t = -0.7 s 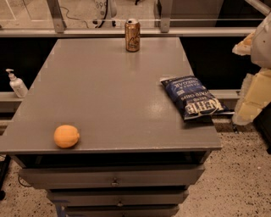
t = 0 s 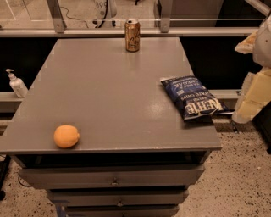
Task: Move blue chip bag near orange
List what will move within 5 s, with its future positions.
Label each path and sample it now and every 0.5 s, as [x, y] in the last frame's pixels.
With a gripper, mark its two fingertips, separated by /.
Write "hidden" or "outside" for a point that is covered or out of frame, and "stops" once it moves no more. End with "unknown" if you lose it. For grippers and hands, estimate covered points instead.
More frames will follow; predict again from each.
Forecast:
blue chip bag: [193, 97] [193, 97] [193, 97] [193, 97] [192, 98] [191, 96] [189, 92] [185, 88] [170, 77] [154, 66] [138, 66]
robot gripper: [236, 49]/[238, 120] [241, 56]/[229, 117] [246, 64]/[220, 114] [235, 72]/[208, 113] [220, 79]/[197, 112] [206, 85]/[189, 108] [199, 89]/[190, 102] [193, 86]/[188, 95] [180, 74]/[175, 82] [164, 63]/[159, 71] [150, 63]/[144, 71]

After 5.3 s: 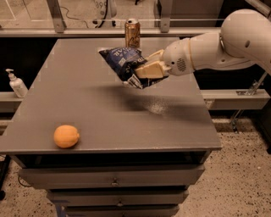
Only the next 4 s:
blue chip bag: [128, 67] [114, 76] [100, 85] [86, 95] [80, 100] [79, 103] [78, 105] [75, 113] [77, 114]
robot gripper: [141, 64]/[135, 72] [128, 71]/[123, 80] [115, 78]/[110, 89] [103, 86]/[100, 98] [97, 90]/[94, 103] [96, 93]/[93, 106] [95, 95]/[93, 108] [93, 93]/[94, 118] [99, 84]/[102, 127]

